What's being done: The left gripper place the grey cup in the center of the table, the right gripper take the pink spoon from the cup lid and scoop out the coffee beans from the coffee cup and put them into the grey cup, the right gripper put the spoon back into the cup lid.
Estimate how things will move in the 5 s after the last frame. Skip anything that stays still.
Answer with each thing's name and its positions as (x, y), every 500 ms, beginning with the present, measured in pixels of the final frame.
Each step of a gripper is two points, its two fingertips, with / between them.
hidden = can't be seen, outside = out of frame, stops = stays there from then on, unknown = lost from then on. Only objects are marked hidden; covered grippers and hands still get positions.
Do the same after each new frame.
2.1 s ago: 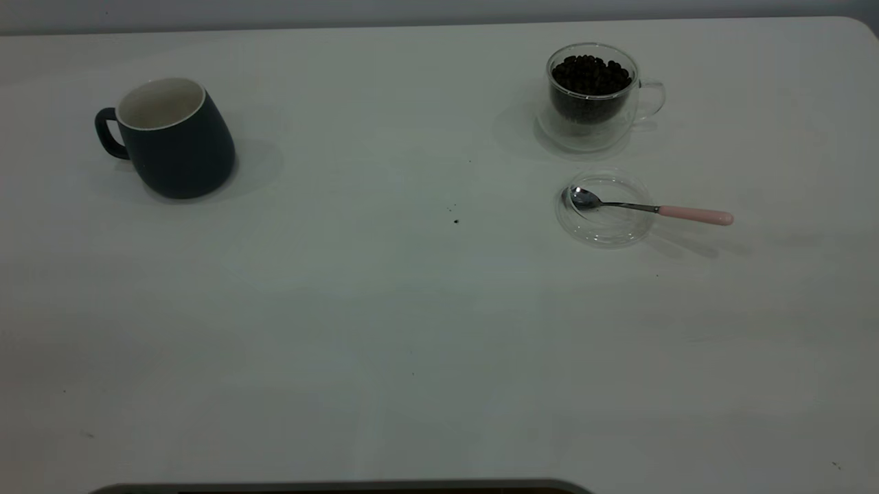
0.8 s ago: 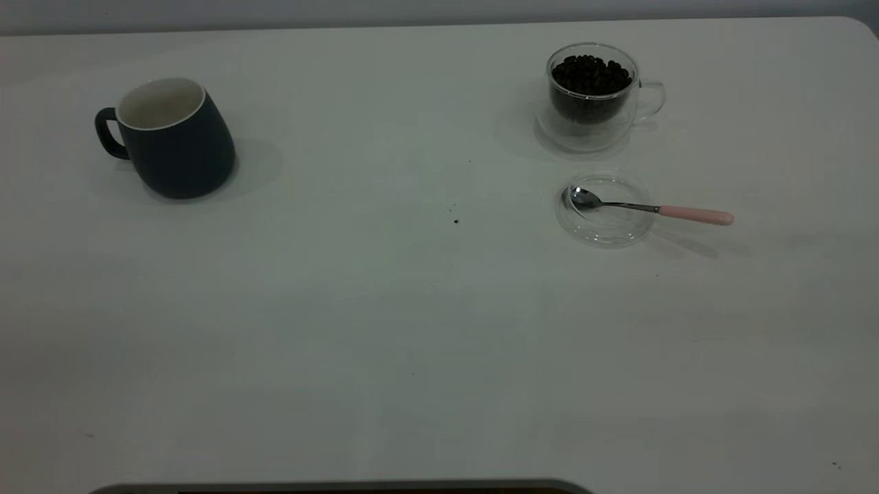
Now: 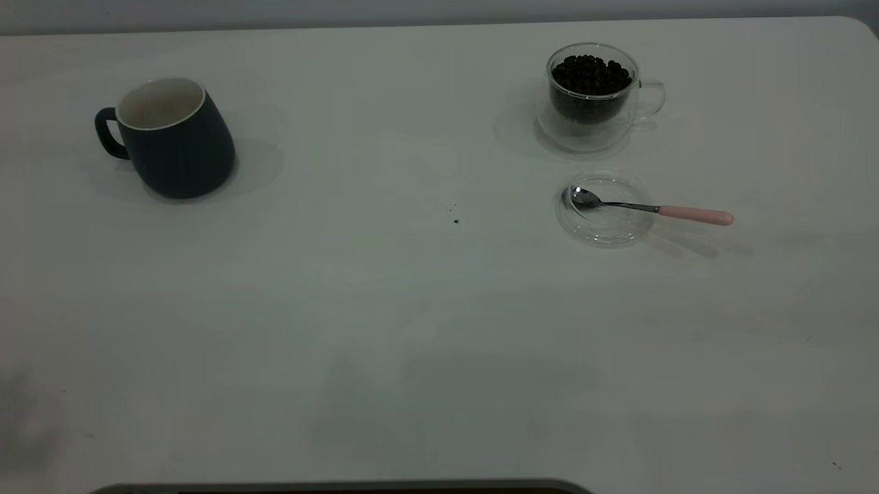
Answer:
dark grey cup: (172, 139) (172, 139) (172, 139) (172, 139) (174, 136) (276, 136) (377, 141) (398, 141) stops
robot's left gripper: outside outside (18, 40)/(34, 84) (47, 102)/(47, 149) (112, 113)/(110, 159) (220, 124)/(211, 172) (337, 135)/(322, 184) (308, 99)/(314, 149) outside outside outside

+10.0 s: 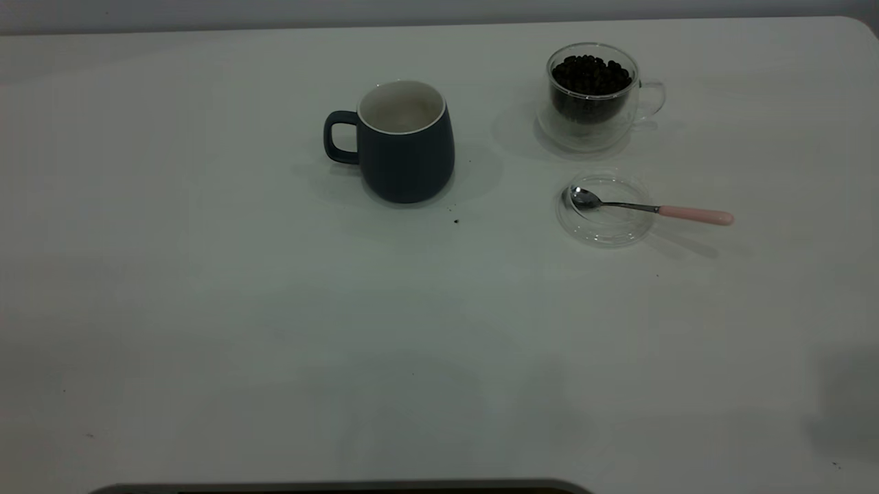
pink-handled spoon: (650, 209) (650, 209) (650, 209) (650, 209) (650, 209) (650, 209) (650, 209) (649, 206) (648, 203) (668, 198) (677, 165)
robot's right gripper: outside outside (788, 38)/(833, 100) (721, 137)/(751, 201) (697, 201)/(722, 258) (692, 211)/(714, 263) (663, 191)/(687, 238) (663, 186)/(685, 232) (670, 200)/(680, 221) (700, 203)/(703, 211) (713, 170)/(716, 178)

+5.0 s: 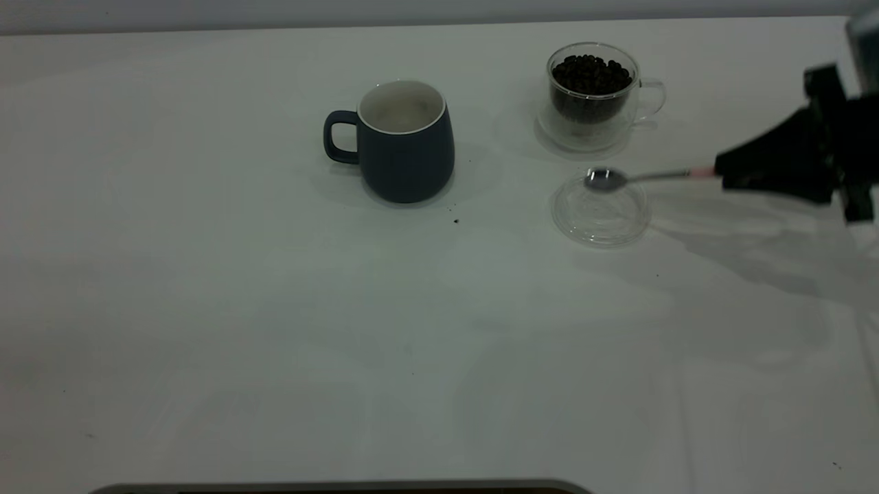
pink-handled spoon: (673, 174) (718, 57) (681, 42) (659, 60) (654, 64) (646, 75) (654, 72) (654, 60) (626, 41) (527, 37) (511, 53)
robot's right gripper: (710, 180)/(713, 188) (768, 43)/(773, 50) (712, 28)/(718, 33) (689, 47)/(695, 51) (684, 53)/(689, 58) (670, 65)/(675, 72) (691, 70)/(693, 79) (692, 58)/(694, 67) (661, 37)/(661, 47) (549, 34)/(550, 45) (521, 48)/(523, 57)

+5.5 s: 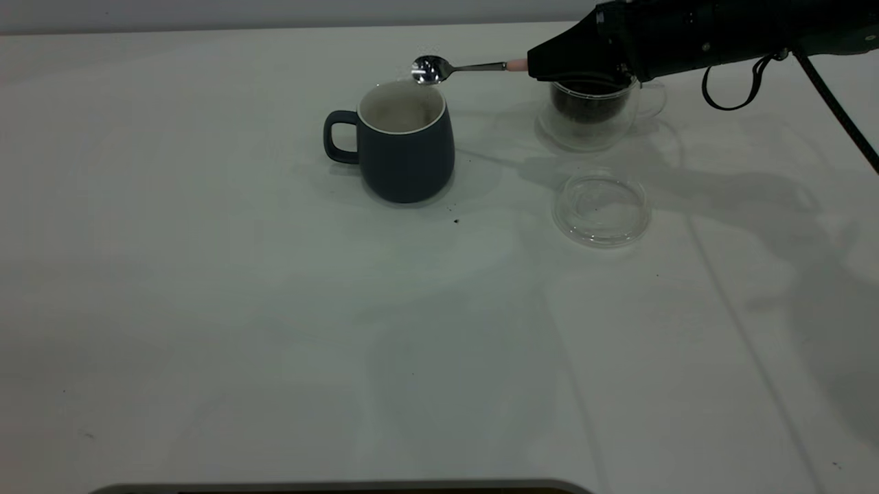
pink-handled spoon: (496, 67) (529, 26) (677, 156) (654, 199) (642, 204) stops
robot's right gripper: (527, 66)/(531, 68) (569, 26)/(572, 32) (708, 152)/(712, 162) (684, 201)/(687, 210) (671, 204)/(672, 214) (661, 196)/(669, 246) (737, 166)/(755, 217) outside outside outside outside

